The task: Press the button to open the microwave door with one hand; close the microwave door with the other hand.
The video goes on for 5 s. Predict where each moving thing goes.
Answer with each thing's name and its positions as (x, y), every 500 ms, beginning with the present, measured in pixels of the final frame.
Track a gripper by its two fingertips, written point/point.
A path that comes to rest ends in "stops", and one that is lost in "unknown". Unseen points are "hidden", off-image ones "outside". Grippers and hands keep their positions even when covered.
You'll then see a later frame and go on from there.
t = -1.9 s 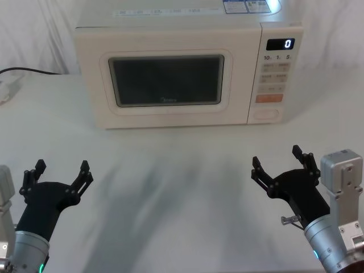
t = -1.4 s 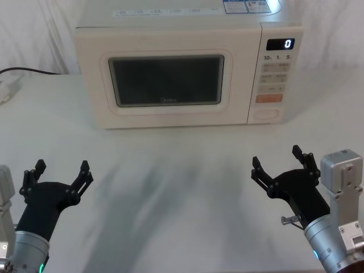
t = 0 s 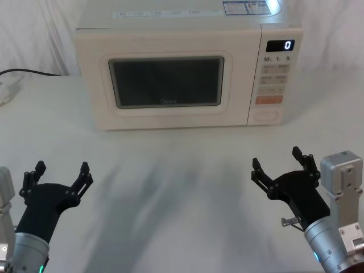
robot's right gripper: (255, 159)/(294, 149) (255, 159)/(294, 149) (255, 159)/(294, 149) (255, 159)/(294, 149) (257, 158)/(292, 149) (265, 156)/(284, 151) (274, 156)/(277, 155) (275, 156)/(276, 156) (276, 154)/(277, 154) (278, 144)/(279, 144) (276, 130)/(277, 130)

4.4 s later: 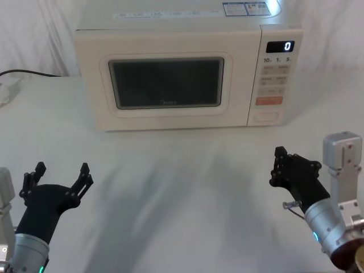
cream microwave door: (169, 78) (169, 78) (169, 78) (169, 78) (169, 78) (169, 78) (169, 80) (169, 84) (169, 88) (162, 100) (140, 127)
robot's right gripper: (278, 149)/(279, 148) (276, 133)/(277, 133) (277, 124)/(278, 124) (271, 119)/(272, 119) (268, 116)/(269, 116) (269, 114)/(270, 114) (269, 113)/(270, 112) stops

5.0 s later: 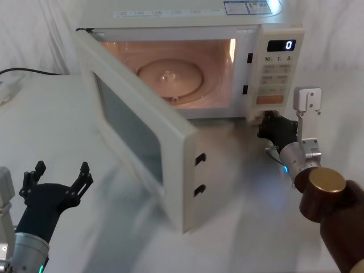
cream microwave door: (138, 129) (131, 131) stops
robot's right gripper: (267, 111)/(268, 111) (265, 119)/(266, 119) (266, 125)/(267, 125) (270, 133)/(271, 133) (285, 138)/(286, 138) (295, 138)/(296, 137) (296, 137)/(297, 137) (288, 136)/(303, 135) (279, 136)/(311, 135) stops

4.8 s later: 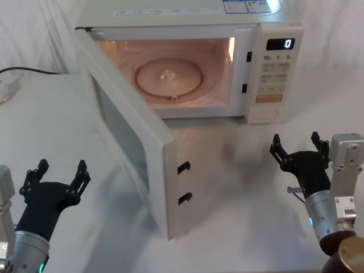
cream microwave door: (130, 131) (130, 131) (130, 131) (130, 131) (130, 131) (131, 131) (137, 127) (144, 124) (159, 111) (167, 100) (169, 94)
robot's left gripper: (49, 166)/(85, 167) (58, 167)/(75, 167) (65, 169)/(66, 169) (67, 166)/(68, 166) (75, 141)/(76, 141) (85, 109)/(87, 110) (109, 99)/(111, 99) (128, 96)/(129, 97) (145, 85)/(146, 85) (157, 77)/(158, 77) (170, 68)/(171, 68)

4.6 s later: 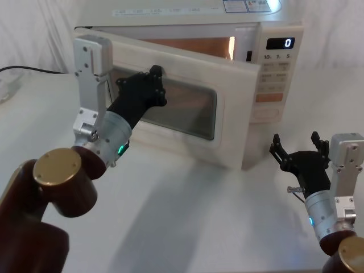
cream microwave door: (168, 98) (169, 93) (170, 88) (170, 84) (169, 81) (170, 79) (171, 78) (172, 77) (172, 76) stops
robot's left gripper: (160, 74)/(161, 75) (173, 67)/(174, 67) (177, 58)/(178, 58) (174, 53)/(175, 53) (171, 52)/(172, 52) (171, 50)/(172, 51) (173, 49)/(175, 49) (175, 49)/(176, 49) (177, 48)/(178, 49) (178, 49)/(179, 49) (170, 62)/(171, 62)

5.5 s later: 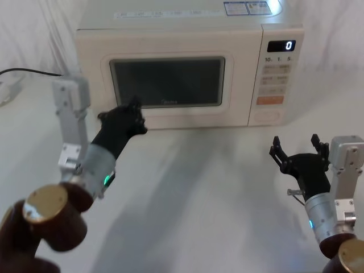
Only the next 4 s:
robot's left gripper: (140, 102)/(141, 102) (115, 137)/(116, 137) (104, 149)/(105, 149) (105, 149)/(106, 149) (106, 149)/(107, 149) (106, 149)/(107, 149) (101, 148)/(113, 147) (94, 148)/(121, 147) (90, 148)/(124, 147)

